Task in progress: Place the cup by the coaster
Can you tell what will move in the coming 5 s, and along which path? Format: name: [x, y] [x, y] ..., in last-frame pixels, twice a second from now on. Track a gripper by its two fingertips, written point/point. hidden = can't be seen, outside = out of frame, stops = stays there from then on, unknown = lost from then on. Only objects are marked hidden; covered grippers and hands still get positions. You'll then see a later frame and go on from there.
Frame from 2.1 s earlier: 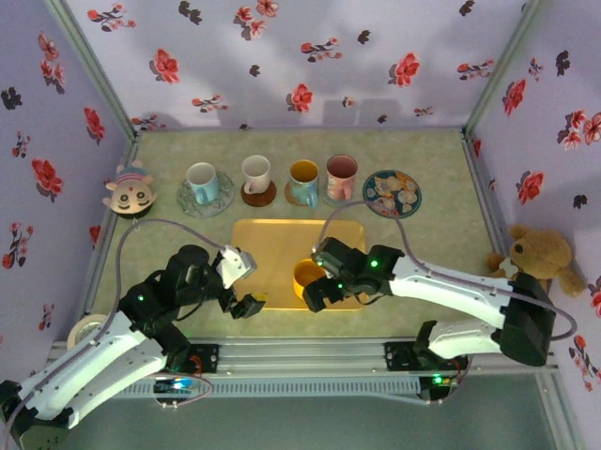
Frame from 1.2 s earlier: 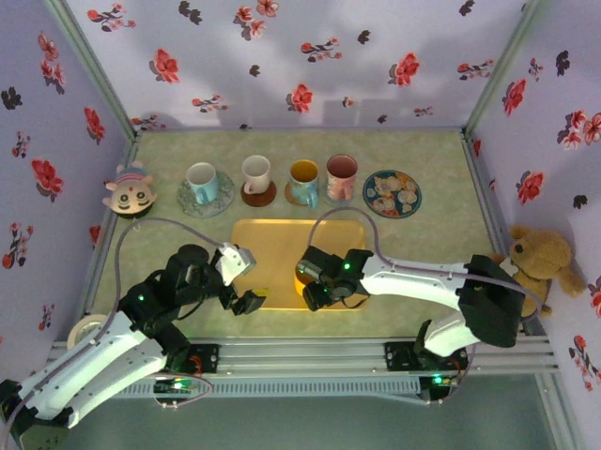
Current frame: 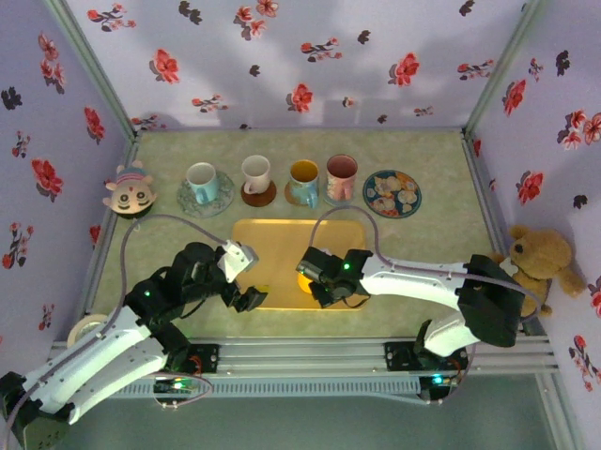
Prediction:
yellow mug: [313, 278] [311, 269] [309, 243] [336, 214] [359, 203] [381, 192] [389, 190] [391, 191] [393, 188] stops
robot's left gripper: [247, 258]/[267, 287] [246, 252]/[268, 281] [244, 235]/[269, 262] [250, 222]/[277, 248] [268, 212]/[294, 238] [282, 205]/[308, 231] [295, 203]/[320, 228] [306, 207]/[329, 232] [309, 205]/[332, 230] [312, 207]/[335, 233] [314, 207]/[337, 234]
robot's right gripper: [324, 293]/[328, 290] [323, 285]/[328, 283] [322, 263]/[327, 261] [346, 237]/[351, 235] [375, 220]/[381, 219] [389, 216]/[394, 216] [390, 212]/[396, 213] [391, 213]/[397, 213] [392, 208]/[397, 208] [390, 204]/[395, 204] [393, 202]/[398, 202]

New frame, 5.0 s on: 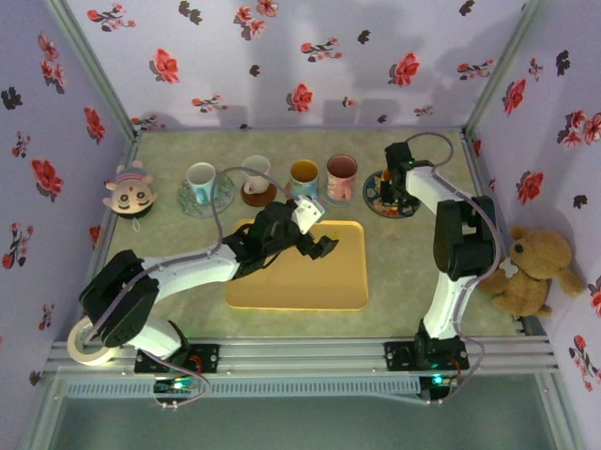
robot's left gripper: [314, 207]/[337, 234] [317, 205]/[340, 231] [319, 205]/[342, 231] [322, 195]/[346, 222] [306, 176]/[335, 204] [259, 175]/[294, 199] [210, 187]/[249, 204] [179, 211]/[218, 216] [165, 219]/[203, 217] [159, 219]/[195, 215] [164, 214]/[198, 212]
robot's right gripper: [393, 202]/[398, 202] [388, 199]/[401, 201] [389, 190]/[409, 193] [390, 176]/[425, 182] [400, 177]/[438, 182] [403, 192]/[441, 194] [407, 200]/[445, 205] [426, 208]/[462, 221] [436, 214]/[468, 233] [430, 219]/[461, 236] [422, 209]/[454, 221]

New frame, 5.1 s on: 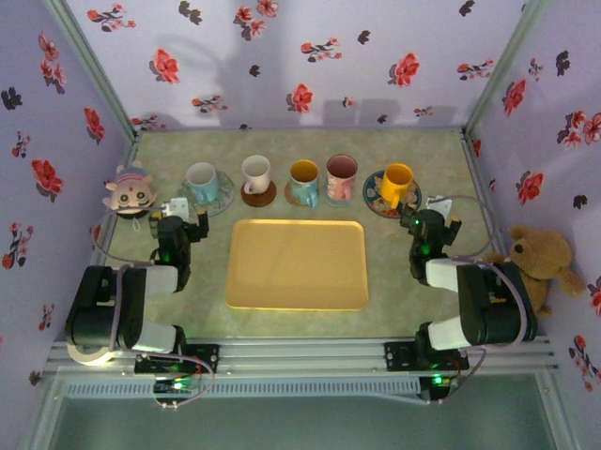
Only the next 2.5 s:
robot's right gripper: [417, 207]/[449, 217] [403, 209]/[434, 215] [403, 205]/[434, 210] stops

